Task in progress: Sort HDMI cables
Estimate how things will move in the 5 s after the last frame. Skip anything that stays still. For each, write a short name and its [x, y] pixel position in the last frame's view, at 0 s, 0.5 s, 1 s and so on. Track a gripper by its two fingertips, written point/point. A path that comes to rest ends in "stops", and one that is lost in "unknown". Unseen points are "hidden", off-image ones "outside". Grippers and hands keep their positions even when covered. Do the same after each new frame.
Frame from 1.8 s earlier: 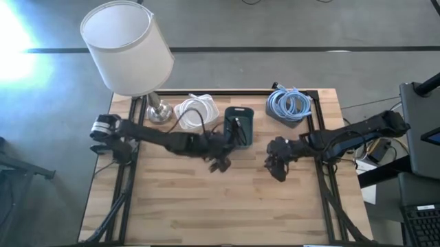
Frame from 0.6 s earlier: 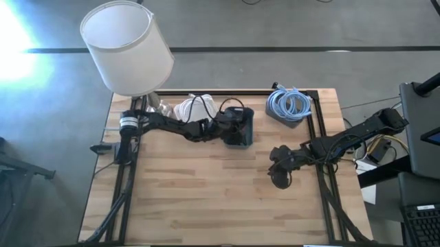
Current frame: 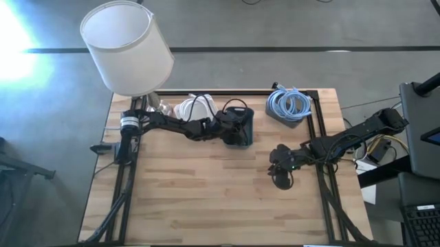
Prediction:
robot's left gripper: [242, 124]/[243, 125] [241, 123]/[244, 127] [246, 128]/[249, 132] [228, 139]/[230, 145] [193, 138]/[195, 144] [189, 132]/[191, 137] [184, 155]/[182, 162] [174, 152]/[172, 158] [169, 150]/[167, 156] stops
robot's right gripper: [268, 174]/[269, 171] [267, 174]/[266, 170] [263, 173]/[262, 169] stops

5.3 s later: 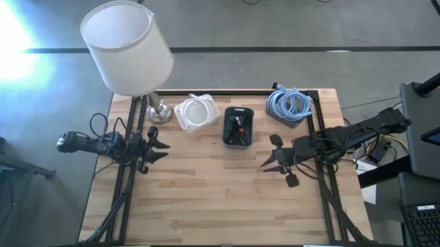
robot's right gripper: [264, 171]/[262, 167] [261, 174]/[260, 171] [262, 176]/[261, 172] [277, 168]/[276, 165] [285, 162]/[284, 158] [283, 164]/[282, 160] [283, 166]/[282, 163] stops

